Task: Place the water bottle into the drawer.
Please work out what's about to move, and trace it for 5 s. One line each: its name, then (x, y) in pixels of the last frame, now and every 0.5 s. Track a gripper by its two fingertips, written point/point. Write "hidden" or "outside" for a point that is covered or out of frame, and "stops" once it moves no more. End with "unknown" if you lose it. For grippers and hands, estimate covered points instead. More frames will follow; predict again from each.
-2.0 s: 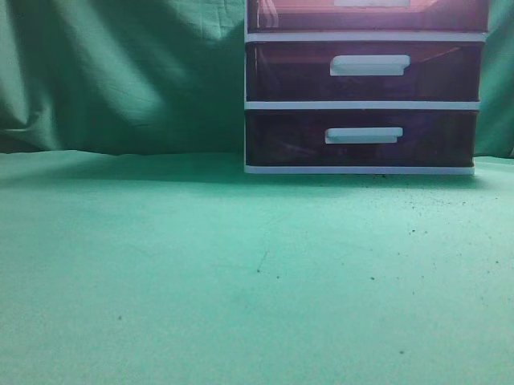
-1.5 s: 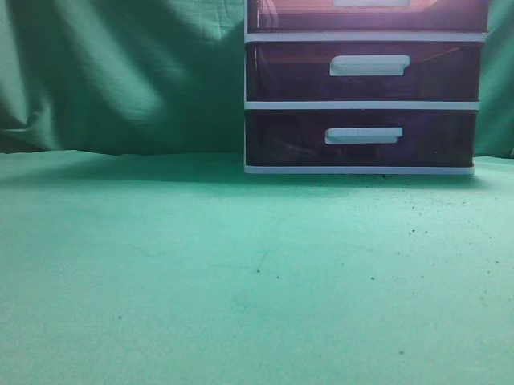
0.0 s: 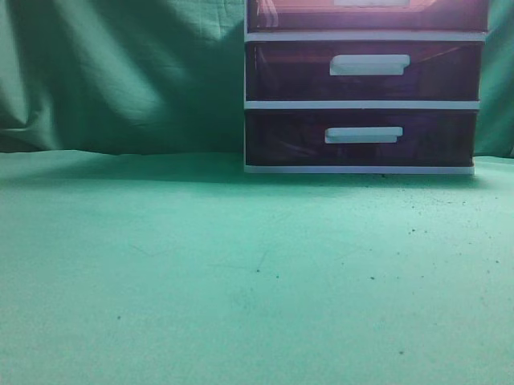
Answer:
black robot gripper: outside outside outside outside outside outside outside outside (420, 11)/(438, 22) (376, 14)/(418, 42) (385, 0)/(428, 30)

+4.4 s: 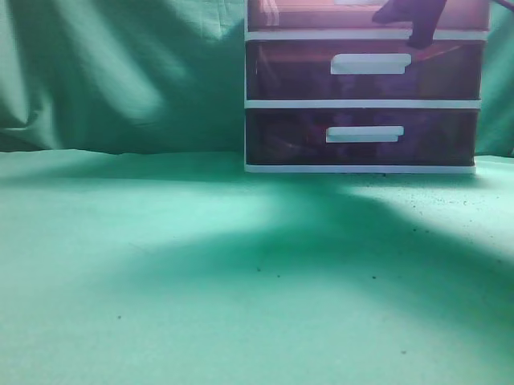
translucent purple drawer with white handle: (368, 13) (374, 10) (383, 10) (384, 10) (384, 11) (384, 11) (384, 12) (384, 12) (384, 12) (383, 12) (378, 11)
clear plastic water bottle: hidden hidden hidden hidden hidden (289, 5) (289, 9) (301, 8) (373, 7) (373, 8) (358, 10)
black robot gripper: (373, 18)/(415, 46) (385, 0)/(428, 30) outside outside outside outside outside outside outside outside (398, 0)/(439, 23)

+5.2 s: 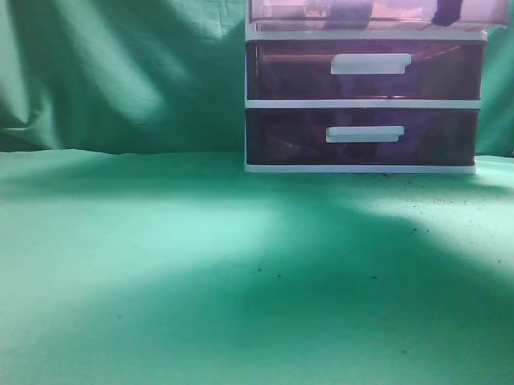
black robot gripper: (398, 0)/(439, 23) (370, 2)/(412, 36) outside outside outside outside outside outside outside outside outside

